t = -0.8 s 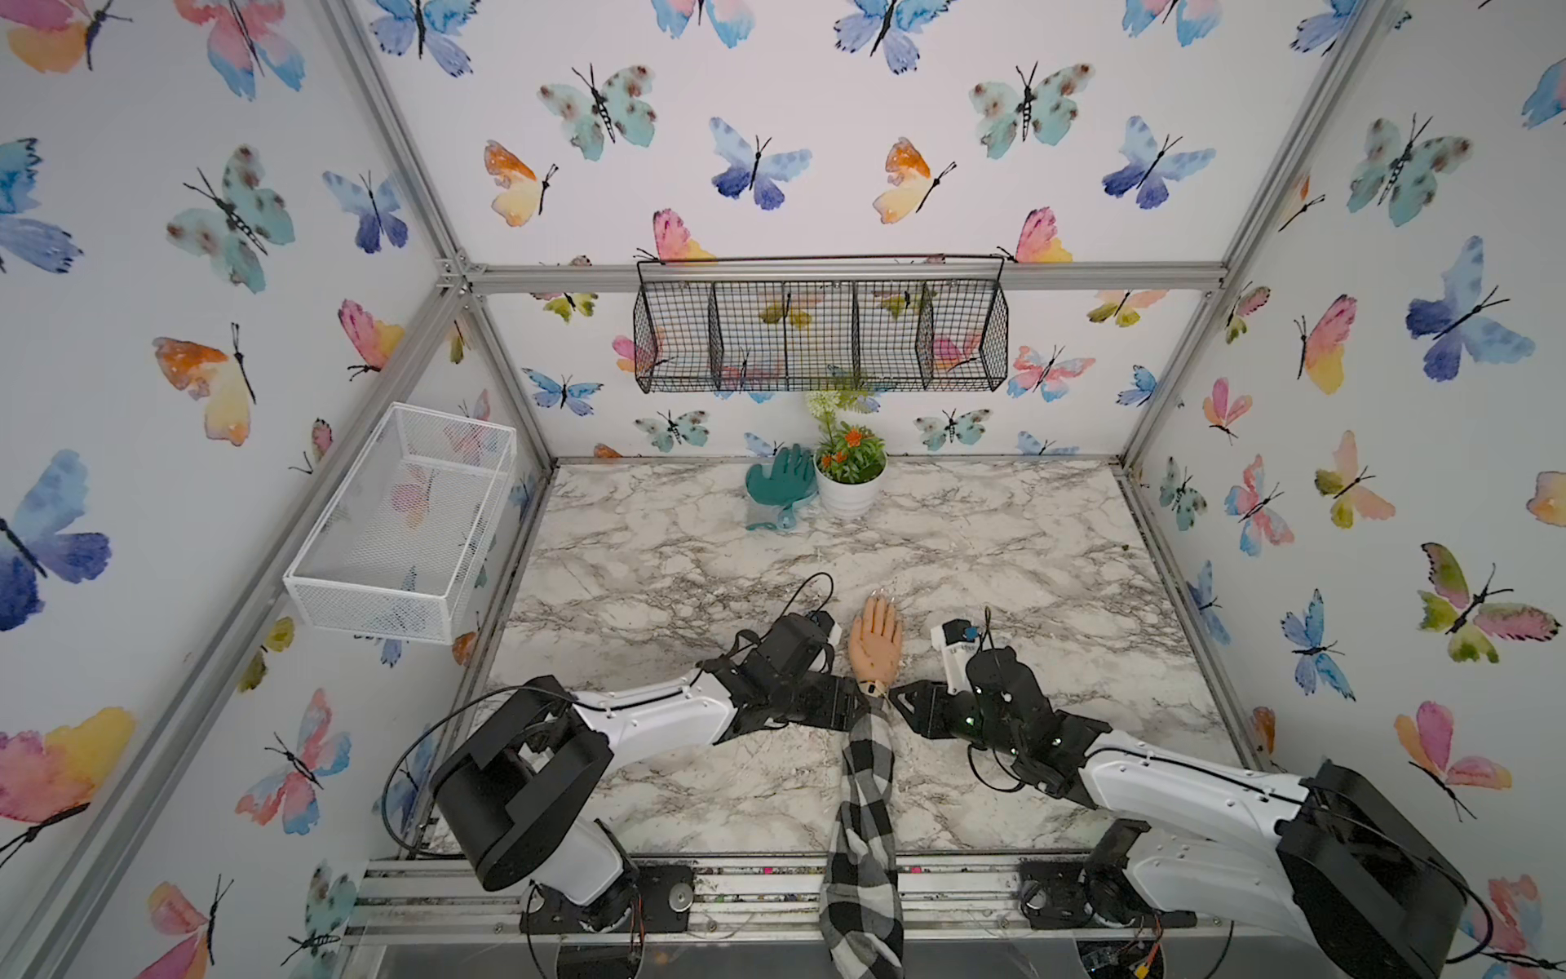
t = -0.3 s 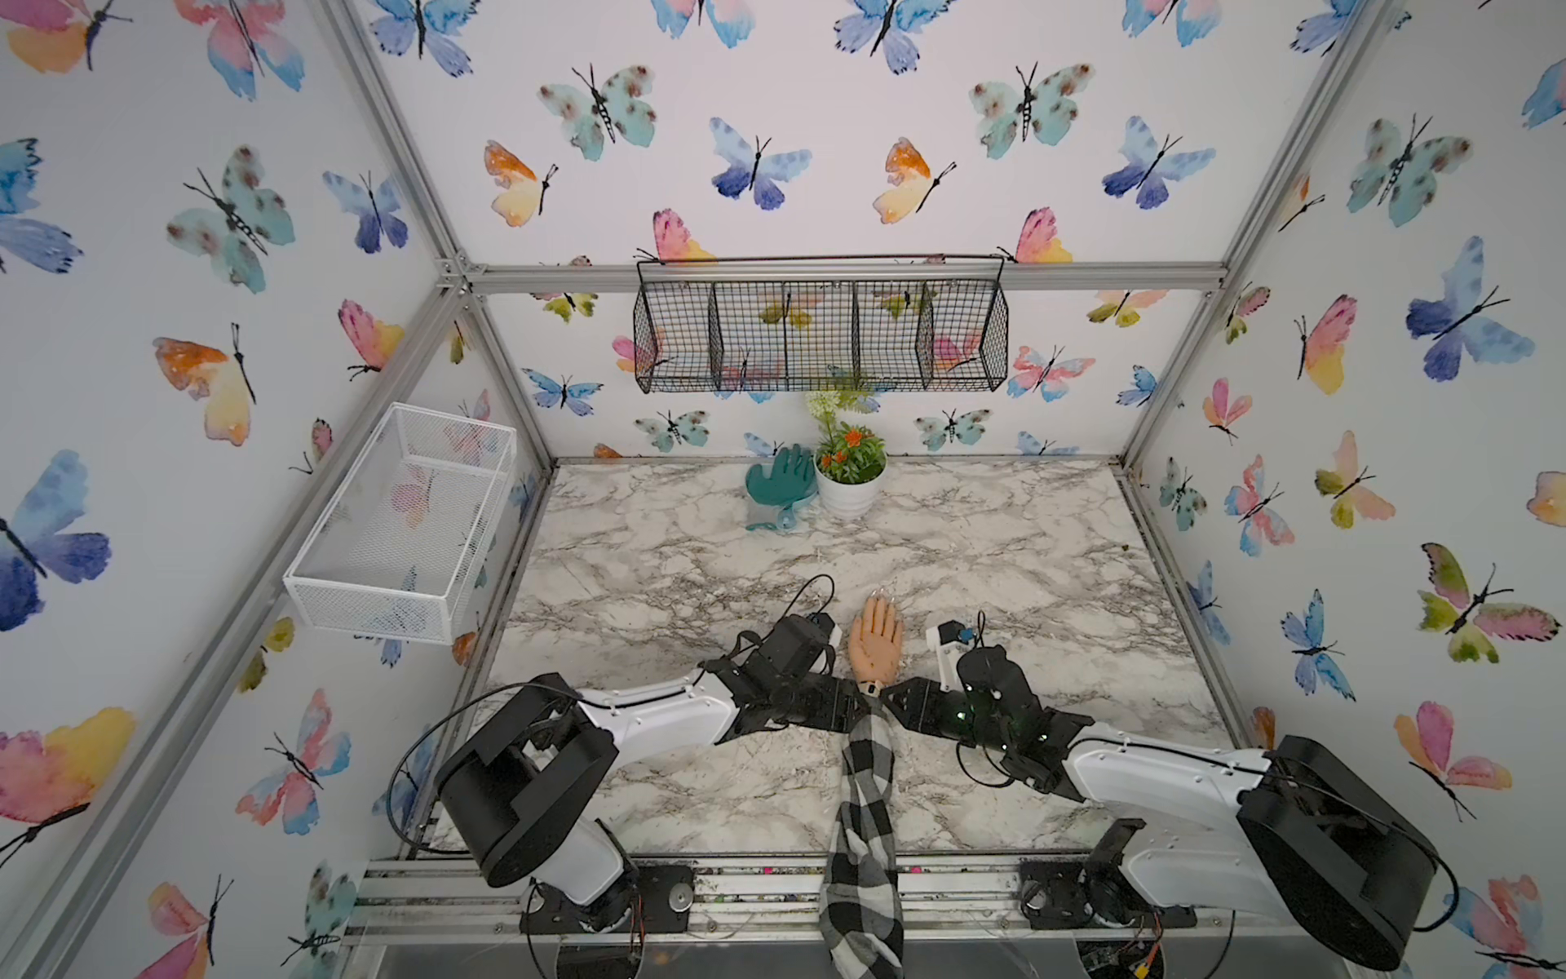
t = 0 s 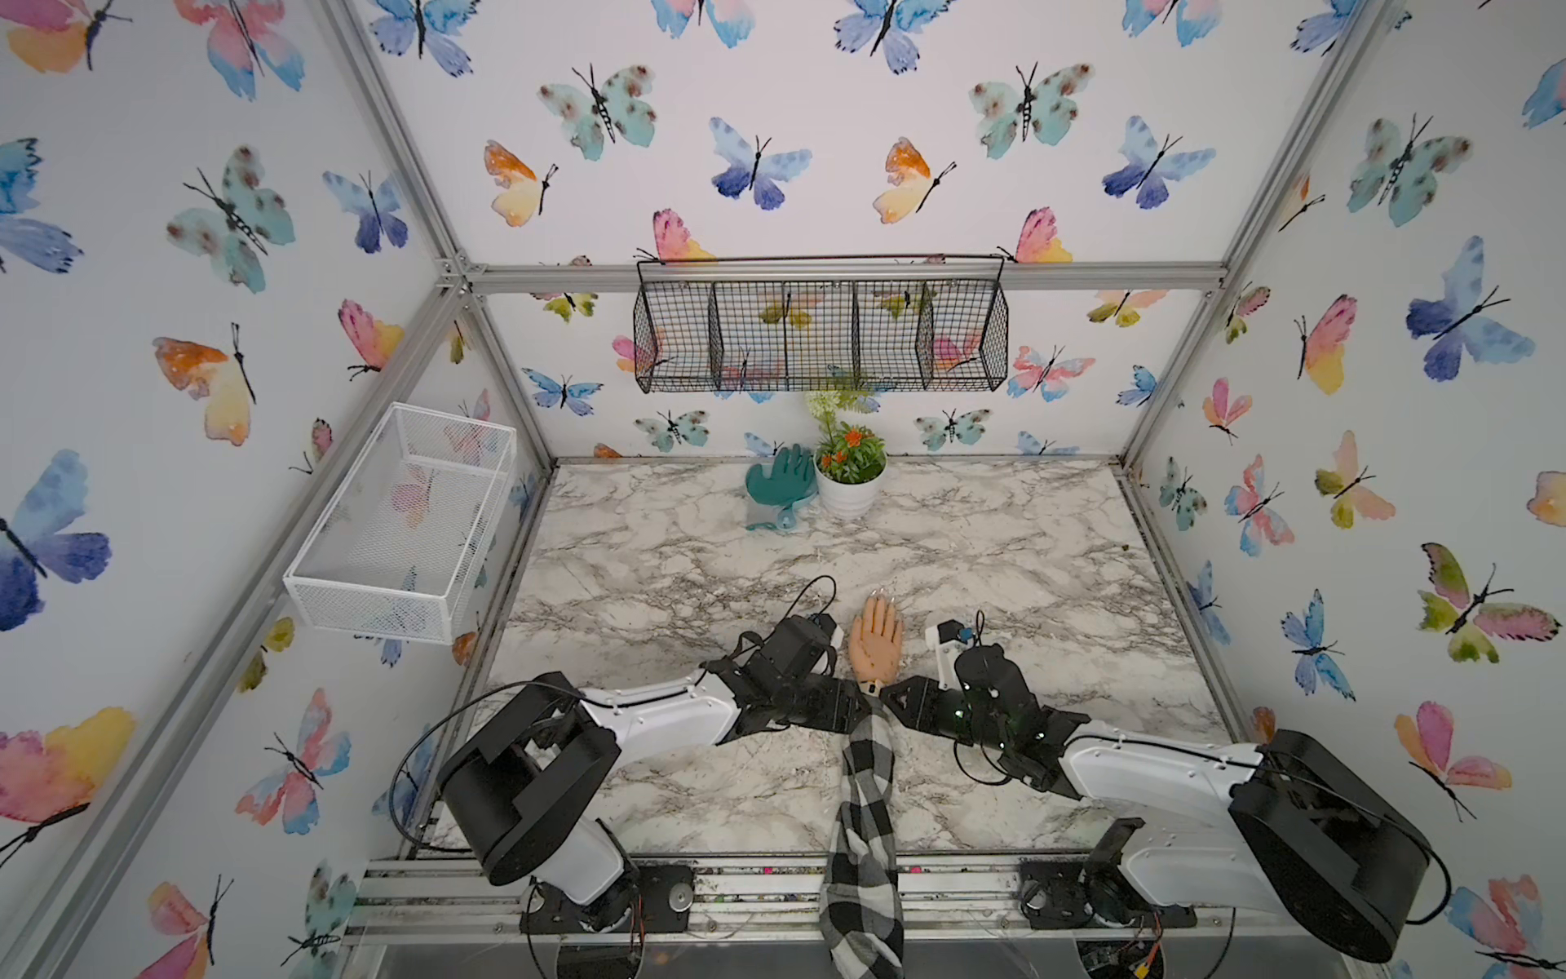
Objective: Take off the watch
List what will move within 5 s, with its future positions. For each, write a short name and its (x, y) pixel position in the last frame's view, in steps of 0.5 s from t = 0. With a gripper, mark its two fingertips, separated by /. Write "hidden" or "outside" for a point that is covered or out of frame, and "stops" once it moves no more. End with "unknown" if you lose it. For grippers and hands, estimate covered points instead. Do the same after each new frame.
beige strap watch: (871, 688) (871, 688) (865, 684) (848, 673) (803, 649) (775, 640) (759, 639) (746, 641) stops
robot's left gripper: (830, 706)/(868, 712) (832, 706)/(870, 712) (830, 705)/(869, 711) (812, 684)/(851, 685) (722, 631)/(761, 614) (684, 625)/(721, 605) (677, 624)/(714, 603) (671, 619)/(707, 596) (647, 581)/(693, 552) (599, 544)/(662, 519) (581, 611)/(648, 594)
robot's right gripper: (878, 690)/(886, 693) (881, 690)/(881, 690) (868, 665)/(868, 665) (851, 652)/(851, 652) (815, 630)/(815, 630) (772, 614)/(772, 614) (728, 615)/(729, 615) (689, 615)/(696, 616) (697, 610)/(728, 614) (911, 493)/(963, 495) (1046, 583)/(1111, 595)

